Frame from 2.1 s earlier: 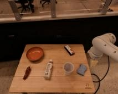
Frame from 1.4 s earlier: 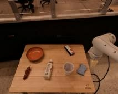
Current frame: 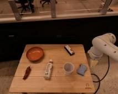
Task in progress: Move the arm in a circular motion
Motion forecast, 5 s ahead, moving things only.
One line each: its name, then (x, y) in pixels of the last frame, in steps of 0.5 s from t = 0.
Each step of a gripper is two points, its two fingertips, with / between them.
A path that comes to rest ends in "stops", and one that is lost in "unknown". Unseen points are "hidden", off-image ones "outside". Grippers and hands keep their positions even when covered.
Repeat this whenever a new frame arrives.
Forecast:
robot's right gripper: (92, 68)/(88, 54) (92, 68)/(88, 54) (92, 68)/(88, 54) (90, 66)/(86, 53) (87, 64)/(84, 51) (85, 63)/(82, 50) (82, 63)/(80, 50) (79, 63)/(76, 50) (76, 62)/(74, 49) (74, 62)/(72, 49) (73, 62)/(70, 49)

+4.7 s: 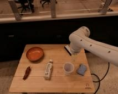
robot's right gripper: (74, 62)/(71, 49) (71, 62)/(69, 49) (70, 62)/(67, 49) (69, 61)/(66, 49) (69, 62)/(66, 49) (68, 61)/(66, 49) (68, 62)/(65, 49) (67, 62)/(64, 49) (66, 62)/(64, 50) (66, 62)/(64, 49) (66, 61)/(64, 49)

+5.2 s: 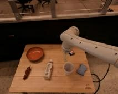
robot's right gripper: (65, 61)/(63, 49) (66, 61)/(64, 49) (66, 60)/(64, 49) (67, 61)/(65, 49) (68, 61)/(66, 49) (67, 61)/(66, 50) (68, 62)/(66, 51) (67, 63)/(66, 52) (66, 65)/(65, 53) (66, 65)/(64, 53) (65, 65)/(64, 53)

